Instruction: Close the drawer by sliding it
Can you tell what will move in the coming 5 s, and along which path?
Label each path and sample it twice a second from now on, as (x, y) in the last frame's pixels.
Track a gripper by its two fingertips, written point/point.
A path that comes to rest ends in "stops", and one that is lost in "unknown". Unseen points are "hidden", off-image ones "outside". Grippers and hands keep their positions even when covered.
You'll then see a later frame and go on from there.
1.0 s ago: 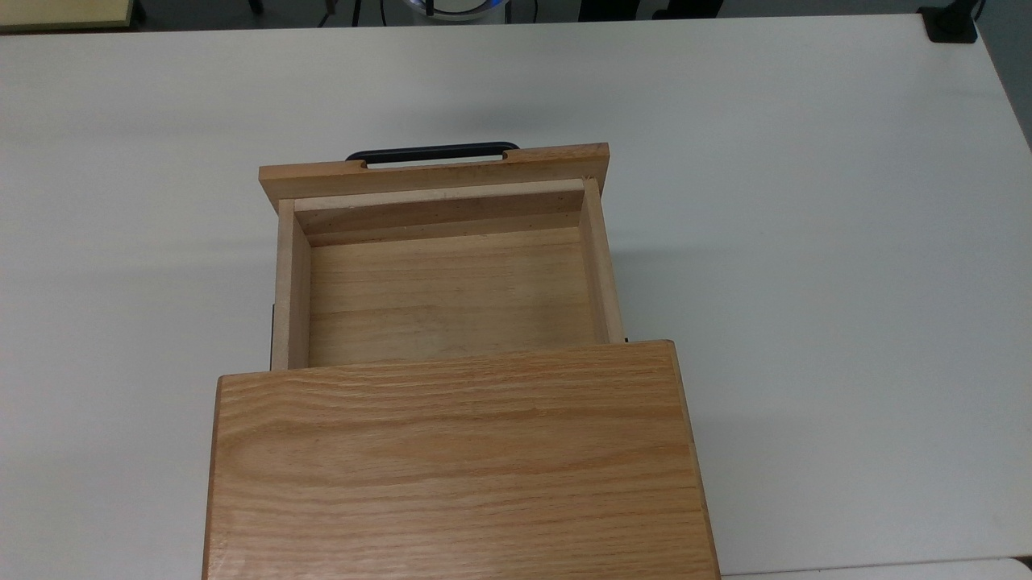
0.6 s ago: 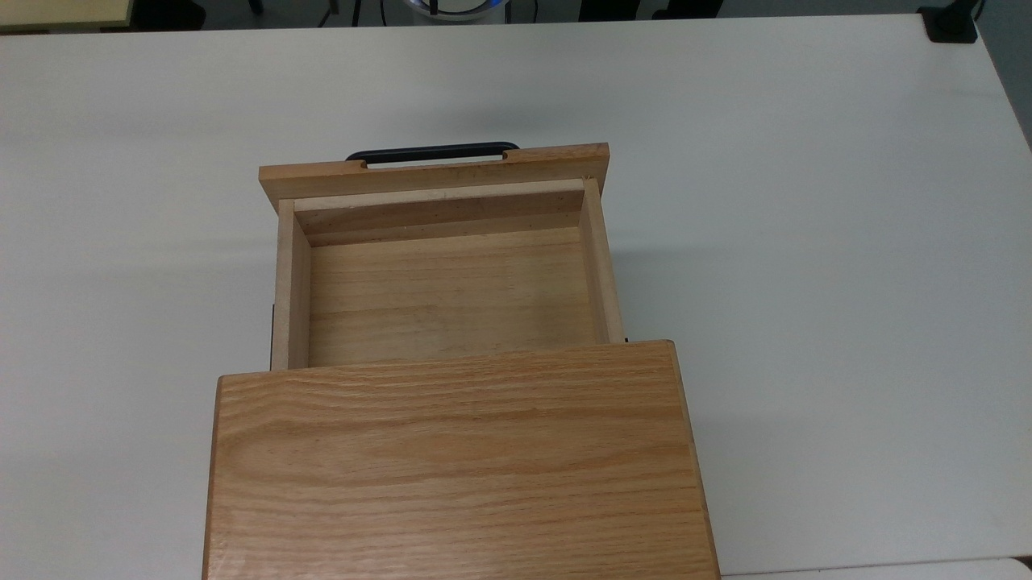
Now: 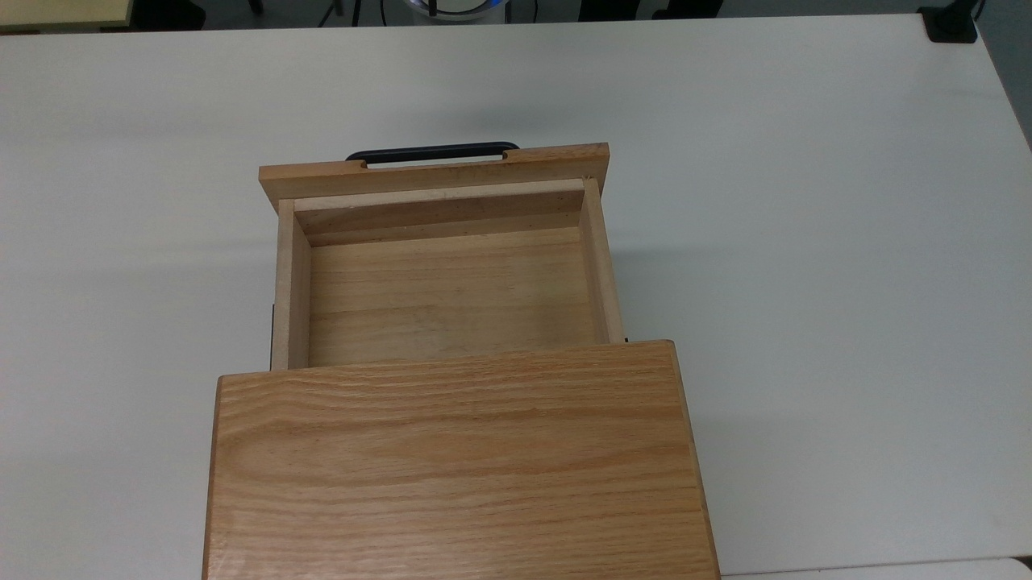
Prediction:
wooden drawer with black handle: (447, 292) (447, 292) (447, 292) (447, 294) (448, 334) (453, 429) (458, 500) stops
gripper: (346, 14)/(431, 14) (402, 54)/(409, 54) (428, 105)/(428, 105) (441, 161)/(441, 161) (438, 217)/(438, 217) (424, 313)/(424, 313) (415, 361)/(416, 361) (420, 353)/(420, 353) (426, 188)/(426, 188) (410, 63)/(430, 62) (374, 55)/(456, 54)

